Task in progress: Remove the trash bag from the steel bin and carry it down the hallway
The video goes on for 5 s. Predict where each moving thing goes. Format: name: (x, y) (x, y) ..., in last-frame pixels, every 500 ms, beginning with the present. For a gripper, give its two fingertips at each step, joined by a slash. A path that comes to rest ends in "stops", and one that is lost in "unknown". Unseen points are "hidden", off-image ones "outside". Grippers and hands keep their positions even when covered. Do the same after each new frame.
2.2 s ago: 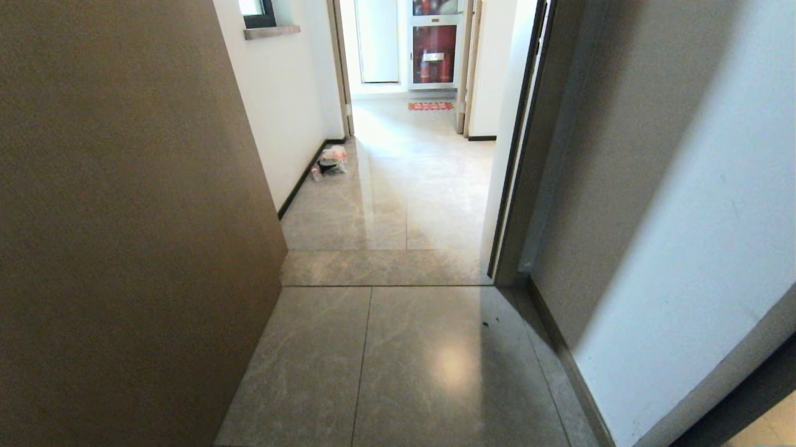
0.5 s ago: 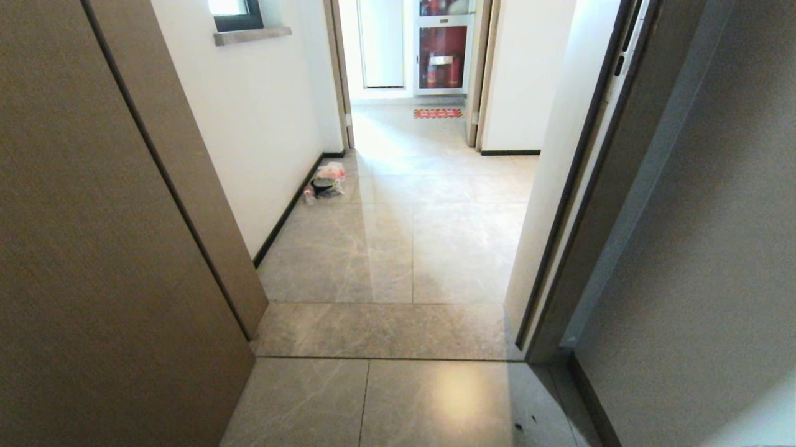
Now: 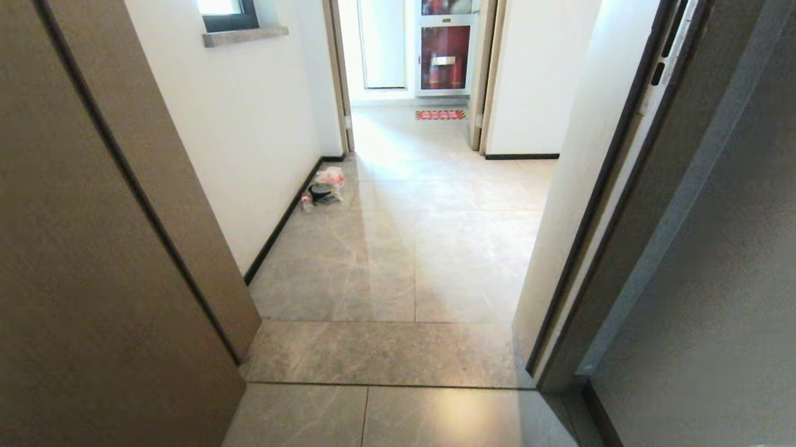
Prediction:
translucent white trash bag: hidden (728, 444) hidden (769, 444) hidden (749, 444) hidden hidden hidden hidden hidden

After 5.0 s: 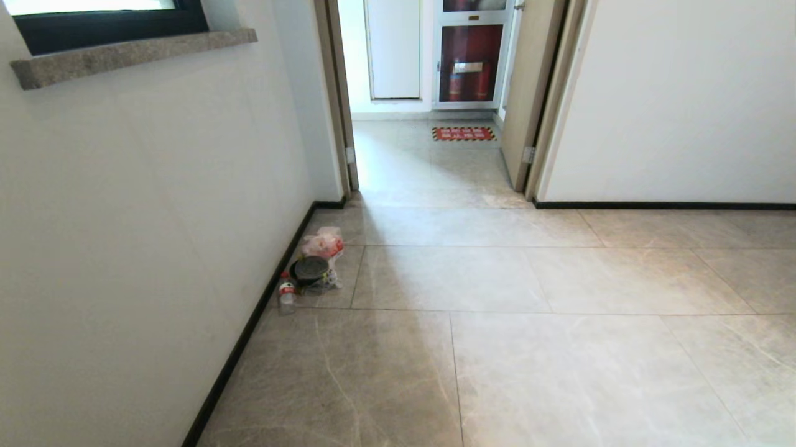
translucent white trash bag: hidden hidden hidden hidden hidden hidden hidden hidden (752, 444) (743, 444) (728, 444)

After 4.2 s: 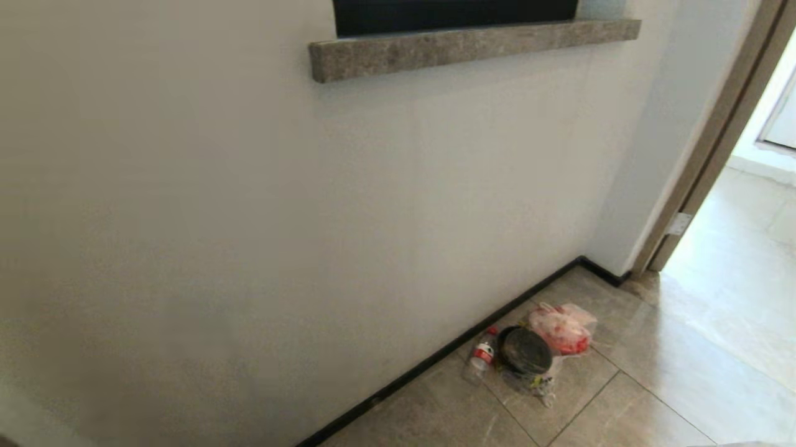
translucent white trash bag: (752, 444) (737, 444) (721, 444) (707, 443) (700, 440) (692, 438) (685, 434) (680, 427) (693, 414) (672, 395) (678, 403)
robot's right gripper: outside outside outside outside outside outside outside outside (790, 377)/(793, 376) (698, 365)/(700, 364) (673, 372)/(675, 371)

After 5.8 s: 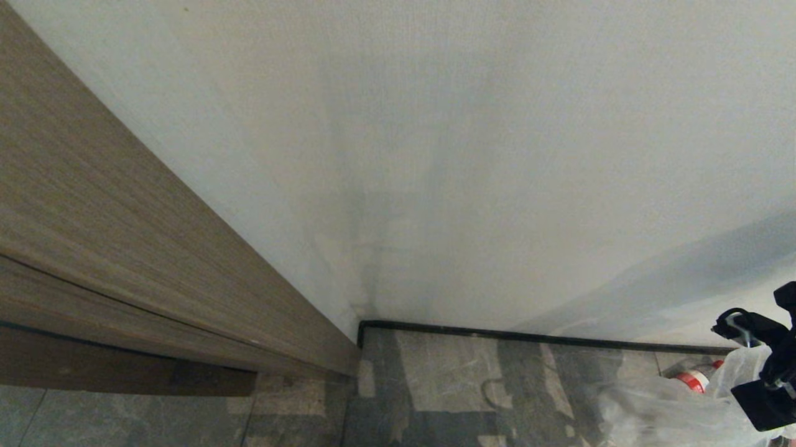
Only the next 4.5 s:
translucent white trash bag: (687, 415) (689, 428) (676, 417) (659, 413) (659, 403) (657, 393) (661, 393) (666, 402) (664, 401) (665, 392)
robot's right gripper: (732, 419)/(734, 418) outside outside outside/(762, 446) (696, 438)/(760, 421) (700, 421)/(772, 404) (706, 393)/(785, 379) (701, 406)/(779, 392) (717, 417)/outside (710, 384)/(794, 374)

